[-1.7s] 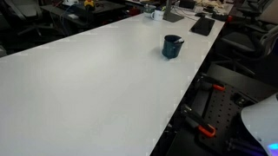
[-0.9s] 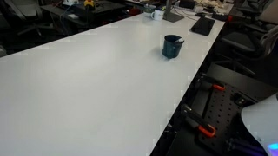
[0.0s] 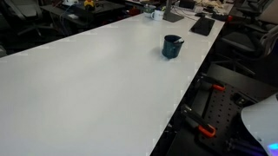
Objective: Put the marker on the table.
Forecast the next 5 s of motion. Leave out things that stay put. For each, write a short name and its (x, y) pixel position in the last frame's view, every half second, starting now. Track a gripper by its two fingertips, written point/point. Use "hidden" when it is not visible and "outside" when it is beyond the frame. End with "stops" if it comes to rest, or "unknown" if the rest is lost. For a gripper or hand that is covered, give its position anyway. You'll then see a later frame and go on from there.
gripper: outside (196, 18)/(176, 32) (193, 22)/(173, 35) (191, 24)/(172, 36) (184, 29)/(167, 38) (182, 30)/(168, 38) (186, 33)/(172, 40) (186, 39)/(174, 46) (185, 39)/(173, 46) (184, 38)/(171, 44) (183, 37)/(171, 43)

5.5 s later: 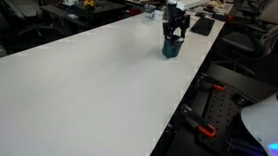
white marker with orange cap: (175, 42) (175, 42) (175, 42) (175, 42) (175, 42) (175, 42) (175, 43) (175, 44) (174, 43) (171, 37) (164, 25)
dark teal mug: (172, 46) (172, 46) (172, 46) (172, 46) (172, 46) (172, 46) (172, 46) (173, 47) (172, 47) (169, 46) (166, 45)
gripper: (182, 38)/(171, 43) (183, 36)/(170, 41) (181, 37)/(171, 40) (181, 37)/(172, 40) (181, 38)/(173, 40) (180, 38)/(173, 41) (180, 40)/(173, 43) (179, 46)/(176, 47) (178, 46)/(176, 47) (174, 39)/(171, 40) (168, 26)/(166, 28)

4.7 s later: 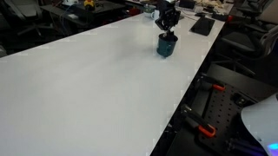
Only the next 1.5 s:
white marker with orange cap: (169, 33) (162, 21) (146, 29) (145, 48)
gripper: (172, 35)/(169, 37) (166, 22)/(163, 25) (150, 31)/(148, 34) (149, 49)/(147, 52)

